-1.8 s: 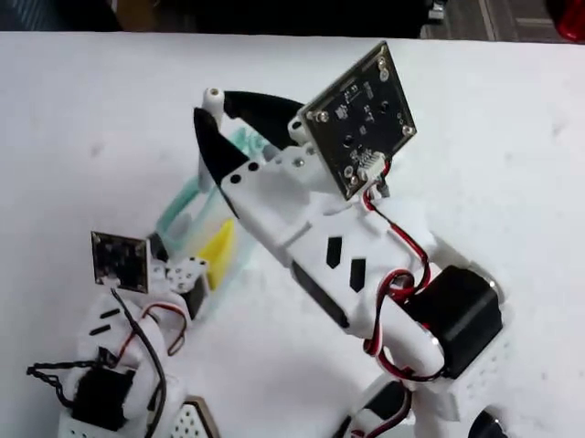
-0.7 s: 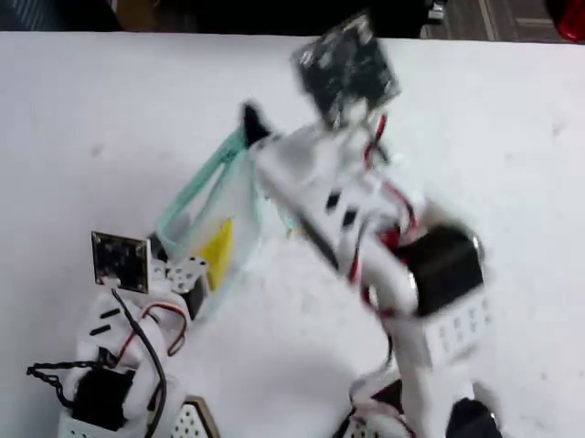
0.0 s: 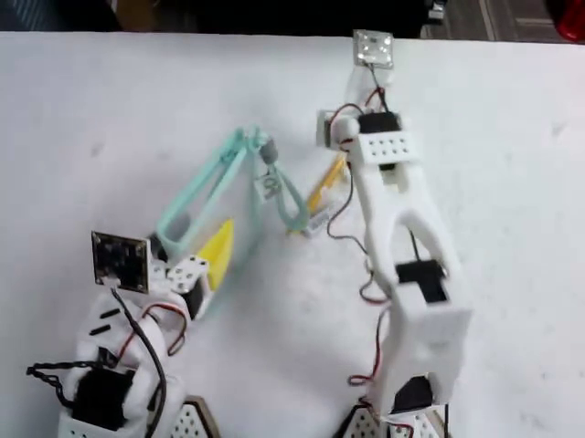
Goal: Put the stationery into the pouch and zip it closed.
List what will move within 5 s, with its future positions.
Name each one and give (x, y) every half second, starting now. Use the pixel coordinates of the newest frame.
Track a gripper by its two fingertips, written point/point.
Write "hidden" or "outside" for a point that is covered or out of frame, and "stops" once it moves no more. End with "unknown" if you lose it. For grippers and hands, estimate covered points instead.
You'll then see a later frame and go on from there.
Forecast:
orange pen: (319, 193) (323, 194) (325, 196) (324, 201) (332, 162) (329, 122) (314, 123) (297, 140) (272, 156) (226, 171) hidden
left gripper: (188, 214)/(232, 218) (188, 214)/(232, 218) (188, 214)/(232, 218) (188, 214)/(232, 218) (188, 214)/(232, 218) (188, 214)/(232, 218) (192, 216)/(235, 220) (197, 217)/(240, 224) (201, 219)/(244, 227) stops
right gripper: (328, 146)/(370, 138) (333, 158)/(362, 155) (337, 167)/(354, 169) (339, 165)/(353, 167) (346, 127)/(362, 129) (349, 83)/(372, 83) (333, 82)/(359, 78) (309, 104)/(332, 95) (276, 125)/(298, 110) (217, 141)/(239, 123) (195, 170)/(231, 142)

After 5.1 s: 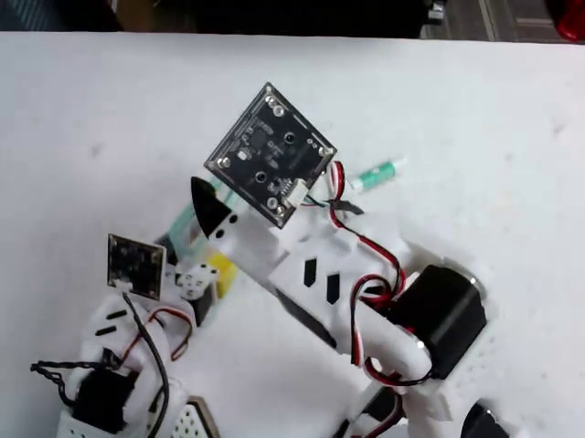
green and white glue stick: (373, 178) (373, 178) (373, 178) (374, 178) (378, 179) (383, 160) (389, 111) (347, 137) (330, 169) (212, 146) (204, 149)
right gripper: (193, 177)/(231, 146) (300, 128)/(344, 117) (387, 146)/(423, 159) (379, 161)/(409, 176) (375, 167)/(400, 179) (377, 148)/(399, 158) (386, 93)/(409, 102) (326, 119)/(367, 104) (306, 153)/(352, 130) (186, 135)/(220, 108) (182, 144)/(212, 120)

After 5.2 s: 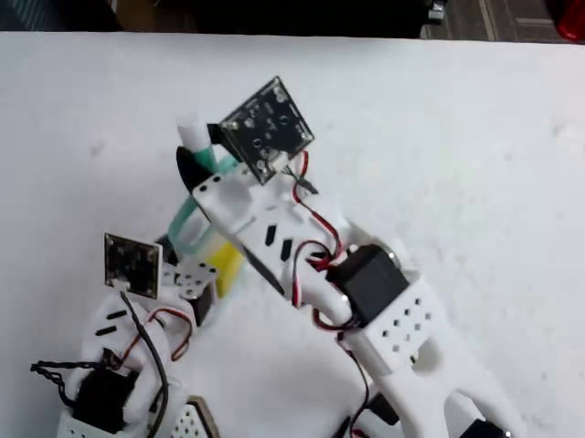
green and white glue stick: (201, 151) (203, 204) hidden hidden hidden hidden hidden hidden hidden hidden hidden
small eraser with barcode sleeve: hidden (324, 222) hidden (324, 222) (324, 222) (324, 222) (327, 222) (330, 222) (337, 200) (341, 151) (314, 140)
left gripper: (201, 218)/(246, 225) (202, 219)/(246, 227) (201, 218)/(245, 226) (201, 218)/(245, 226) (183, 214)/(229, 218) (183, 214)/(229, 217) (183, 214)/(229, 217) (183, 214)/(229, 217) (187, 215)/(233, 219) (198, 218)/(242, 225) (210, 221)/(253, 231)
right gripper: (180, 147)/(208, 125) (186, 211)/(212, 182) (210, 194)/(257, 151) (340, 124)/(396, 114) (320, 195)/(361, 190) (312, 215)/(347, 216) (318, 220)/(343, 223) (323, 222)/(343, 225) (328, 200)/(348, 201) (328, 154)/(353, 148) (301, 146)/(328, 128)

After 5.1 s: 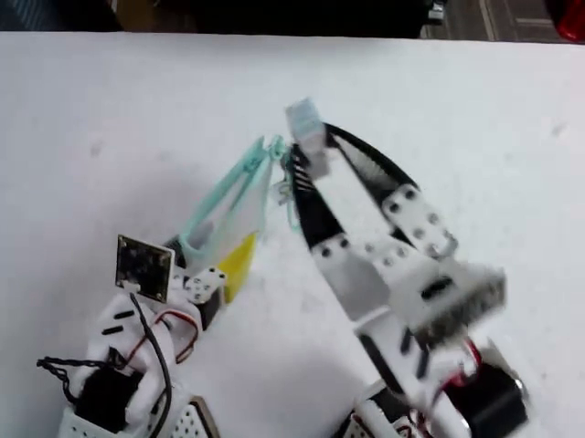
small eraser with barcode sleeve: (308, 138) (236, 135) (214, 171) (213, 173) (211, 175) (213, 172) (292, 141) hidden hidden hidden (392, 268)
right gripper: (295, 144)/(324, 124) (222, 139)/(245, 120) (199, 170)/(218, 151) (205, 180)/(228, 156) (211, 191)/(238, 160) (218, 189)/(237, 172) (278, 176)/(298, 161) (248, 189)/(265, 176) (266, 197)/(282, 185) (324, 234)/(340, 222) (382, 271)/(397, 258)

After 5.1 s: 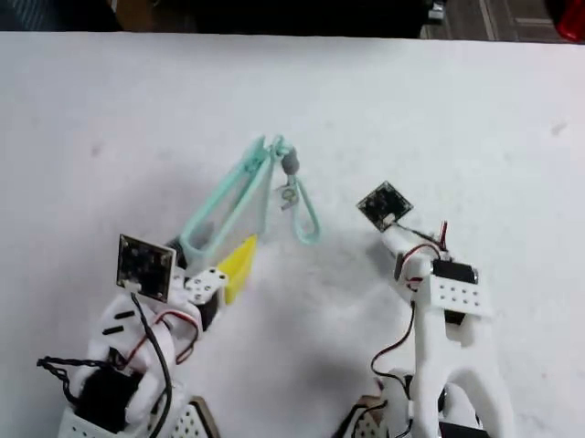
small eraser with barcode sleeve: (392, 268) (392, 262) (392, 258) (394, 256) hidden hidden (242, 154) (228, 155) (228, 163) (238, 163) (243, 159)
right gripper: (394, 278)/(409, 266) (388, 269)/(409, 254) (385, 262)/(406, 247) (383, 241)/(400, 231) (355, 167)/(378, 155) (288, 158)/(314, 143) (221, 150)/(250, 131) (207, 148)/(235, 131) (208, 158)/(235, 141) (222, 173)/(253, 153) (247, 144)/(284, 125)

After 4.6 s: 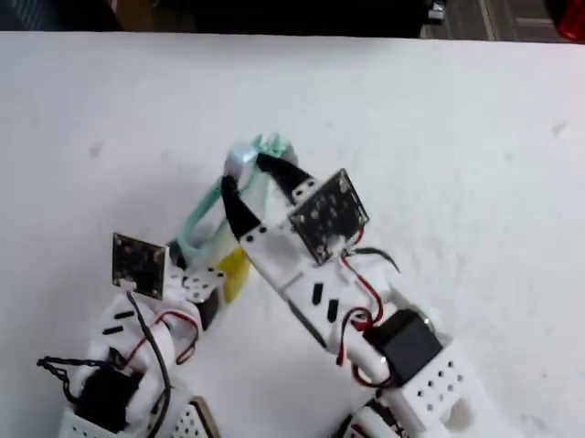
translucent pouch with teal zipper: (226, 218) (227, 219) (228, 220) (228, 220) (228, 220) (228, 223) (228, 226) (227, 227) (225, 228) (231, 225) (246, 211)
left gripper: (209, 224)/(256, 235) (210, 224)/(259, 235) (211, 224)/(261, 235) (211, 224)/(261, 235) (211, 225)/(259, 236) (213, 229)/(250, 241) (214, 232)/(242, 247) (215, 233)/(237, 245) (215, 233)/(235, 240) (218, 237)/(244, 247) (222, 249)/(273, 273)
right gripper: (225, 176)/(258, 155) (252, 136)/(290, 117) (260, 113)/(300, 105) (250, 130)/(289, 125) (234, 151)/(264, 145) (225, 168)/(256, 161) (216, 185)/(247, 177) (204, 181)/(238, 174) (197, 177)/(231, 171) (207, 187)/(235, 181) (232, 195)/(253, 191)

